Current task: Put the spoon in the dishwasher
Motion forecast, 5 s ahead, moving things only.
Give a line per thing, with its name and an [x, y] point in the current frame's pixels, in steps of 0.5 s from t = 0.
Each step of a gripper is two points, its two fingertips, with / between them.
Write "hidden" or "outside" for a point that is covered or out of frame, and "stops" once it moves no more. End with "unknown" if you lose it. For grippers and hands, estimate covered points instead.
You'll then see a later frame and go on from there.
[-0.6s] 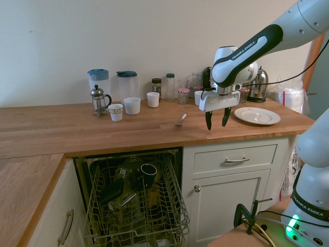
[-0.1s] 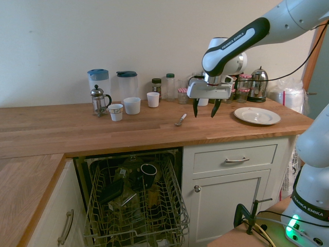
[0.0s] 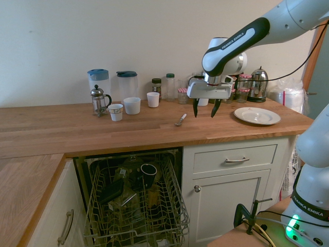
metal spoon with white handle: [181, 120] [181, 120] [181, 120] [181, 120] [181, 120] [180, 120] [179, 120] [177, 118] [161, 123] [159, 151] [160, 190]
robot gripper with black fingers: [196, 117]/[212, 117] [184, 117]/[199, 119] [174, 117]/[188, 121] [172, 119]/[186, 122] [172, 121]/[185, 123] [174, 121]/[182, 123] [177, 121]/[180, 122] [176, 120]/[178, 120] [161, 125]/[163, 125] [158, 152]/[161, 152] [157, 191]/[161, 190]

